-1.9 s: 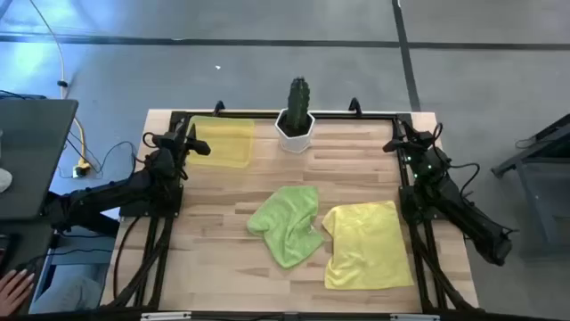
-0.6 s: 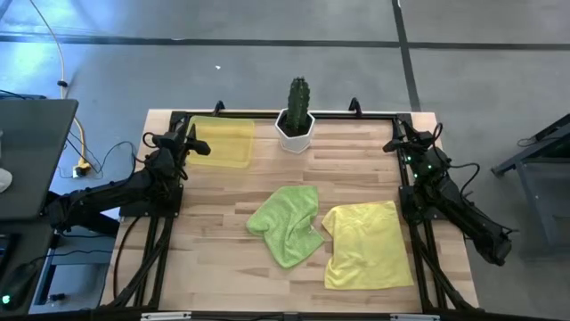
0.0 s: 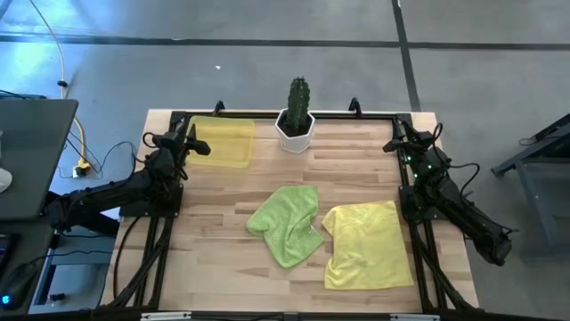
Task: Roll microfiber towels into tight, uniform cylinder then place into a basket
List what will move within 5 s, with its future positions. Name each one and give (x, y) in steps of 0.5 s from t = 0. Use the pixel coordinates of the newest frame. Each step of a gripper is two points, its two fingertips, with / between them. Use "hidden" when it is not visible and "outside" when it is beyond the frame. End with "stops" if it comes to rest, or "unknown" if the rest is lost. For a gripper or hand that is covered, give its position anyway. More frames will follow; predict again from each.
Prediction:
robot's left gripper: (188, 124)/(195, 125) (188, 124)/(195, 125) (188, 124)/(195, 125) (188, 124)/(195, 125) (196, 126)/(202, 126) (216, 137)/(219, 137) (214, 141)/(212, 146) (208, 154)/(204, 161) (217, 159)/(214, 167) (245, 164)/(243, 172) (279, 174)/(279, 181)

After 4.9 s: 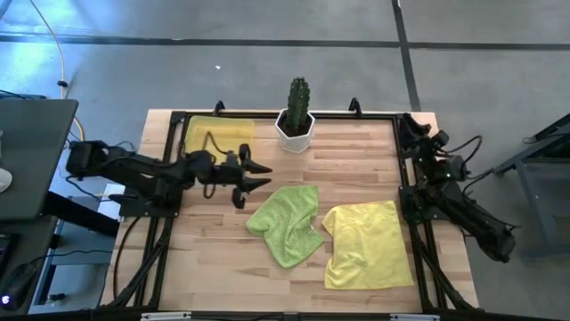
green microfiber towel: (288, 225) (288, 225) (288, 225) (288, 225) (288, 225) (290, 225) (304, 220) (307, 207) (308, 215) stops
robot's left gripper: (273, 172)/(273, 180) (295, 183)/(295, 190) (297, 201)/(297, 207) (291, 207)/(291, 214) (288, 214)/(287, 221) (283, 220)/(283, 227) (290, 218)/(290, 225) (293, 205)/(295, 212) (296, 218)/(298, 225) stops
robot's right gripper: (400, 117)/(404, 113) (369, 125)/(373, 118) (336, 153)/(339, 143) (332, 205)/(332, 195) (343, 246)/(342, 236) (340, 252)/(337, 242) (329, 231)/(328, 219) (324, 194)/(329, 186) (323, 185)/(329, 177) stops

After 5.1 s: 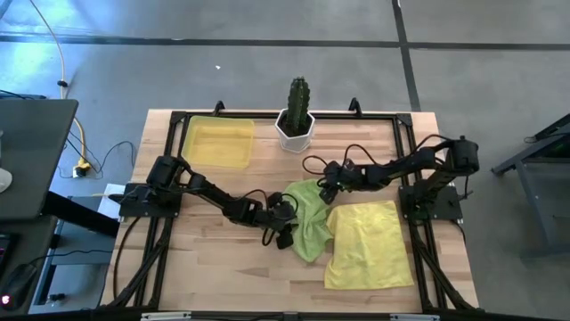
robot's left gripper: (296, 217)/(298, 224) (296, 217)/(298, 224) (296, 217)/(298, 224) (296, 217)/(298, 224) (297, 214)/(299, 221) (310, 211)/(312, 219) (320, 199)/(322, 207) (319, 195)/(321, 203) (318, 220)/(318, 229) (296, 184)/(300, 190) (288, 175)/(294, 180)
robot's right gripper: (320, 186)/(325, 179) (320, 184)/(325, 177) (319, 182)/(326, 175) (318, 188)/(323, 182) (321, 183)/(321, 182) (319, 183)/(319, 183) (329, 191)/(329, 191) (328, 193)/(328, 193) (330, 175)/(330, 175) (322, 185)/(322, 185) (313, 180)/(313, 180)

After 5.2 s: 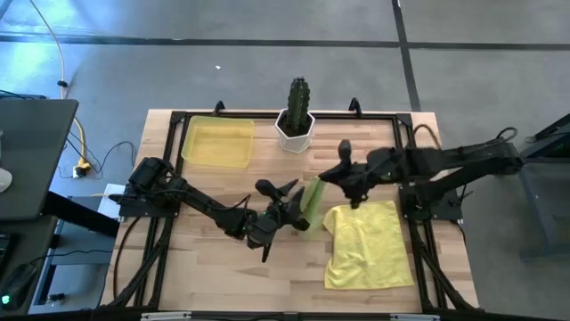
green microfiber towel: (311, 205) (327, 194) (319, 188) (318, 187) (318, 187) (319, 187) (313, 184) (297, 178) (288, 180) (288, 192) (291, 199)
robot's left gripper: (299, 180)/(304, 186) (317, 189)/(322, 197) (312, 175)/(318, 182) (312, 176)/(318, 183) (307, 186)/(312, 193) (310, 199)/(312, 203) (308, 200)/(308, 200) (273, 177)/(273, 177) (251, 141)/(251, 141) (260, 200)/(260, 201) (259, 230)/(259, 230)
robot's right gripper: (321, 176)/(321, 176) (328, 161)/(328, 161) (325, 160)/(325, 160) (325, 160)/(325, 160) (324, 159)/(324, 159) (324, 158)/(324, 158) (325, 157)/(325, 157) (317, 163)/(317, 163) (318, 139)/(318, 139) (315, 184)/(315, 184) (316, 209)/(316, 209)

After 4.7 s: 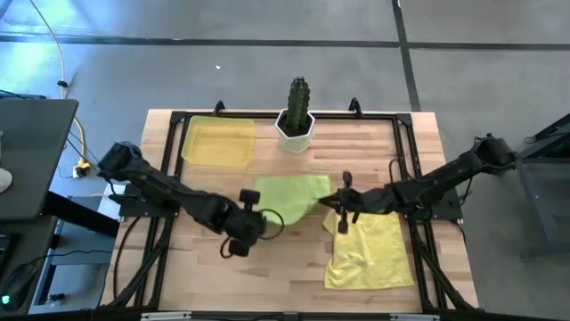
robot's left gripper: (260, 222)/(260, 222) (262, 218)/(262, 218) (266, 196)/(266, 196) (263, 186)/(263, 186) (268, 181)/(268, 181) (267, 176)/(267, 176) (273, 172)/(273, 172) (273, 173)/(273, 173) (275, 174)/(275, 174) (274, 168)/(274, 170) (279, 182)/(279, 189)
robot's right gripper: (317, 201)/(317, 201) (317, 203)/(317, 203) (321, 189)/(321, 189) (323, 188)/(323, 188) (324, 184)/(324, 184) (324, 184)/(324, 184) (331, 182)/(331, 182) (331, 180)/(334, 176) (324, 186)/(328, 180) (326, 192)/(329, 187) (325, 192)/(329, 187)

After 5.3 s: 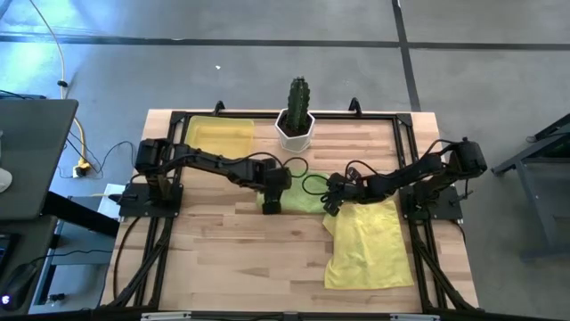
green microfiber towel: (297, 193) (296, 193) (305, 199) (300, 199) (297, 194) (298, 194) (302, 195) (306, 190) (310, 185) stops
robot's left gripper: (278, 188)/(278, 194) (267, 197)/(269, 202) (278, 208)/(280, 213) (276, 195)/(278, 200) (275, 198)/(276, 203) (280, 208)/(282, 212) (276, 203)/(277, 208) (274, 210)/(275, 215) (280, 203)/(280, 209) (279, 205)/(277, 211) (276, 208)/(275, 216)
robot's right gripper: (326, 192)/(329, 187) (327, 184)/(331, 178) (320, 168)/(325, 162) (329, 196)/(333, 191) (325, 180)/(329, 174) (314, 172)/(317, 166) (322, 185)/(326, 180) (326, 169)/(329, 163) (321, 198)/(322, 191) (312, 224)/(310, 214) (311, 227)/(307, 216)

